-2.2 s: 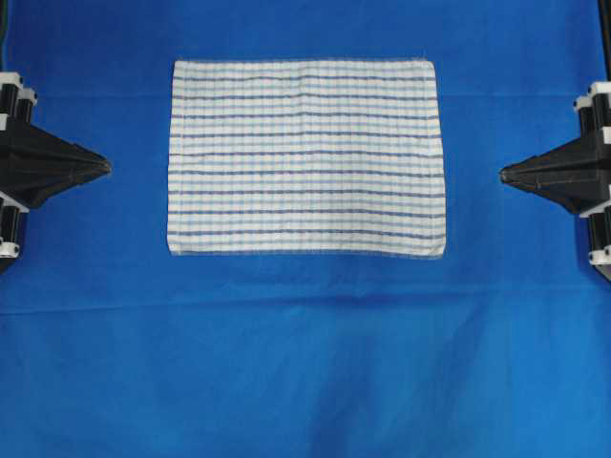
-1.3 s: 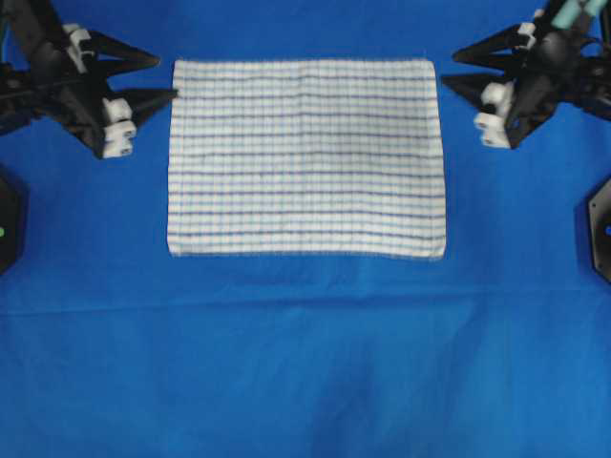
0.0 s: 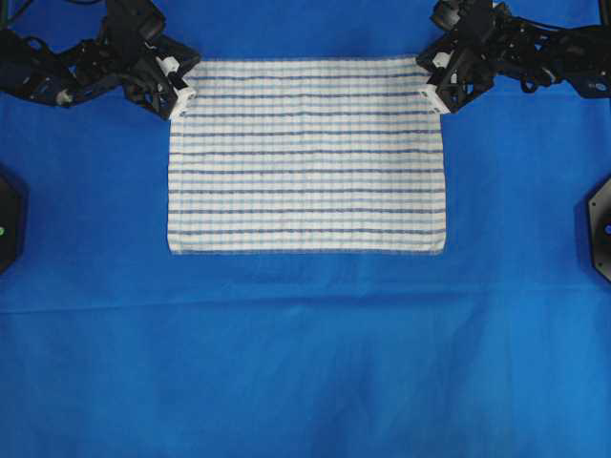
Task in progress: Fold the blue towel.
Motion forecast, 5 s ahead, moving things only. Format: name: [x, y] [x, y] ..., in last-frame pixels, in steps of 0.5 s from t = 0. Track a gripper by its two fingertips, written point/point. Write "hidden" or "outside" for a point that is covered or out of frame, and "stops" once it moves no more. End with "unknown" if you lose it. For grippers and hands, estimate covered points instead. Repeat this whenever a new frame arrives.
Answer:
blue-striped white towel: [306, 156] [306, 153] [307, 166] [307, 180] [307, 192] [307, 197] [307, 197] [307, 197] [307, 197] [307, 194] [308, 181]
robot's left gripper: [197, 62]/[199, 64] [197, 46]/[200, 49] [192, 43]/[194, 47] [184, 111]/[186, 115] [197, 188]/[197, 192] [196, 206]/[196, 210] [191, 177]/[196, 227] [183, 127]/[197, 179] [185, 126]/[201, 175] [182, 123]/[199, 165] [192, 145]/[194, 149]
robot's right gripper: [419, 64]/[430, 51] [417, 52]/[429, 38] [422, 46]/[433, 32] [431, 113]/[439, 95] [439, 192]/[443, 173] [436, 213]/[440, 194] [428, 232]/[439, 179] [429, 172]/[448, 126] [423, 163]/[444, 121] [421, 159]/[439, 123] [425, 151]/[432, 135]

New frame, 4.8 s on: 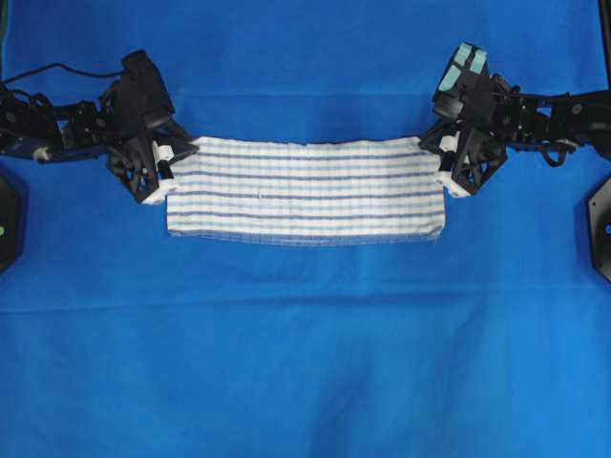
blue-striped white towel: [306, 191] [309, 171] [319, 150] [332, 140] [351, 142] [390, 147] [429, 153] [382, 158] [348, 162] [330, 171] [327, 173]
robot's left gripper: [190, 142]/[194, 151] [191, 139]/[192, 143] [190, 136]/[191, 140] [230, 184]/[231, 189] [323, 256]/[323, 261] [384, 270]/[384, 275] [455, 278]/[455, 283] [384, 277]/[384, 282] [338, 276]/[338, 281] [328, 255]/[331, 307] [259, 193]/[261, 252]
robot's right gripper: [425, 151]/[432, 135] [426, 139]/[434, 123] [452, 108]/[461, 90] [434, 96]/[443, 78] [375, 17]/outside outside [410, 7]/outside [364, 16]/outside [319, 19]/[329, 2] [313, 28]/outside [354, 32]/outside

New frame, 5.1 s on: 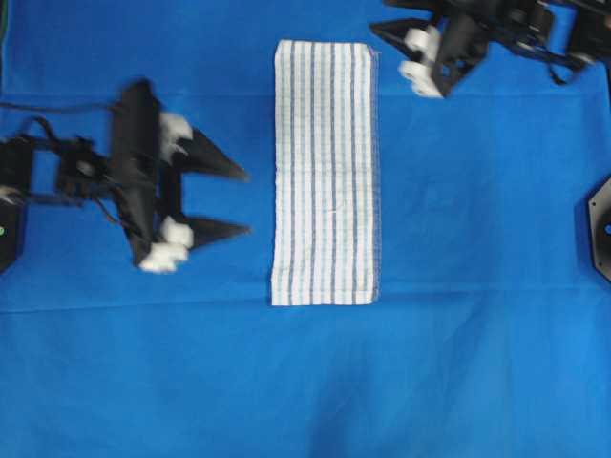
blue-striped white towel: [327, 173] [327, 173] [327, 173] [327, 173] [327, 173] [327, 172] [327, 172] [326, 163] [326, 165] [326, 194] [326, 216]
robot's left gripper: [248, 175]/[250, 235] [195, 102]/[204, 163] [210, 89]/[223, 148] [255, 16]/[286, 65] [272, 7]/[305, 48] [281, 25]/[298, 46] [295, 43]/[298, 47] [294, 19]/[297, 24] [292, 24]/[295, 28] [287, 95]/[289, 101] [288, 194]/[288, 200]
robot's right gripper: [364, 39]/outside [428, 124]/[442, 66] [421, 123]/[438, 63] [379, 59]/[407, 9] [361, 55]/[389, 15] [361, 62]/[383, 30] [367, 64]/[377, 50] [363, 45]/[373, 30] [365, 46]/[375, 31] [369, 123]/[376, 105] [374, 198]/[377, 178]

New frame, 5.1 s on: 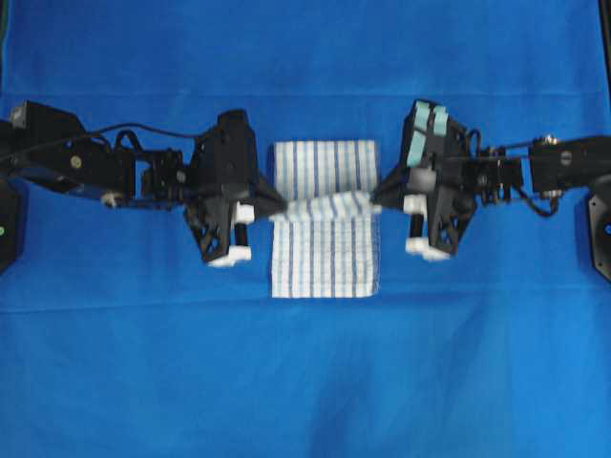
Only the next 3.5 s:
robot's left gripper: [285, 206]/[286, 212] [285, 248]/[285, 254] [286, 239]/[285, 265] [274, 227]/[273, 267] [228, 199]/[223, 245] [132, 164]/[127, 213] [90, 174]/[85, 219] [90, 174]/[85, 220]
robot's right gripper: [374, 212]/[377, 191] [377, 255]/[379, 234] [374, 258]/[376, 237] [369, 271]/[373, 216] [426, 234]/[427, 168] [513, 221]/[512, 154] [521, 231]/[519, 168] [521, 231]/[519, 169]

